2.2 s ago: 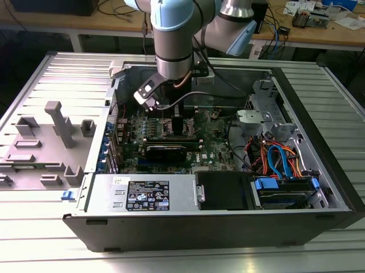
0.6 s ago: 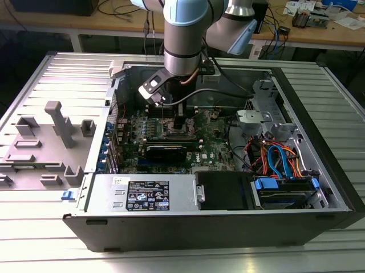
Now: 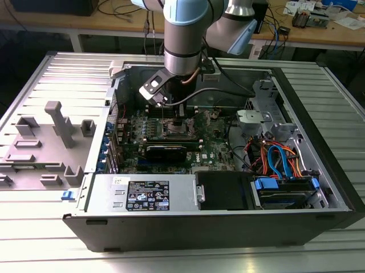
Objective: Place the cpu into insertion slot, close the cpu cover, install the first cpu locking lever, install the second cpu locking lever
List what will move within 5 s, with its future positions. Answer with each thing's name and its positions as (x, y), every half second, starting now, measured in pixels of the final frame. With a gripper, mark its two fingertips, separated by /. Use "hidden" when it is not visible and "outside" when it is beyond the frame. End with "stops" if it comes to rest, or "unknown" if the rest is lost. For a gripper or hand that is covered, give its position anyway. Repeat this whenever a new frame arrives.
gripper: (177, 125)/(177, 125) (177, 125)/(177, 125) (177, 125)/(177, 125) (177, 125)/(177, 124) (178, 123)/(178, 123) (178, 121)/(178, 120) (178, 117)/(178, 117) (178, 115)/(178, 114) (178, 113)/(178, 113) (178, 111)/(178, 111) (179, 110)/(179, 110)

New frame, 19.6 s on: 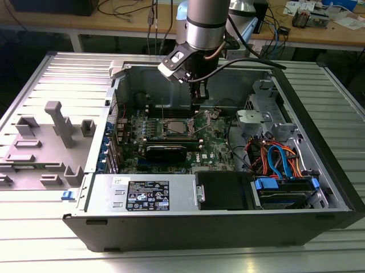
gripper: (194, 109)/(194, 109) (195, 109)/(195, 109) (196, 110)/(196, 109) (196, 110)/(196, 109) (198, 110)/(198, 109) (201, 110)/(201, 110) (204, 110)/(204, 110) (206, 110)/(206, 110) (211, 111)/(211, 111) (214, 112)/(214, 112) (216, 112)/(216, 112)

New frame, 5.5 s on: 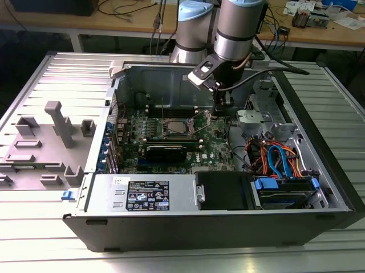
gripper: (216, 115)/(216, 115) (216, 118)/(216, 118) (215, 118)/(214, 118) (214, 118)/(214, 118) (213, 118)/(213, 118) (211, 118)/(211, 118) (210, 118)/(210, 118) (209, 117)/(209, 117) stops

